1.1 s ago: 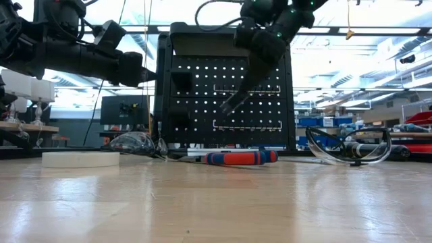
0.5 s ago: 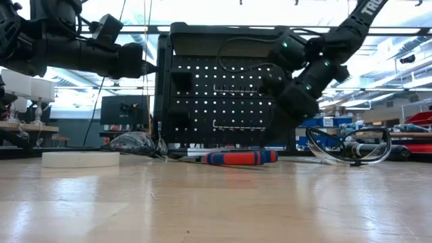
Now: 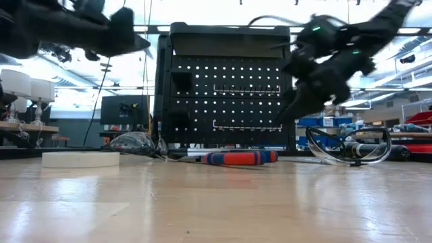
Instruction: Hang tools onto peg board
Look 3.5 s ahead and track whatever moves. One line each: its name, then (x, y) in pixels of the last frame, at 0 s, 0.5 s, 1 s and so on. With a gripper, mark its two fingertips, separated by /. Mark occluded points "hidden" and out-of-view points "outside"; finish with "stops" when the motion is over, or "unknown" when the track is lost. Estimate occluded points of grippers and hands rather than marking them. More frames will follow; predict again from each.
robot's left gripper: (146, 49)/(152, 47) (114, 17)/(115, 11) (77, 6)/(72, 3) outside outside outside stops
robot's right gripper: (278, 124)/(272, 126) (306, 78)/(300, 83) (333, 64)/(328, 69) (340, 63)/(337, 66) stops

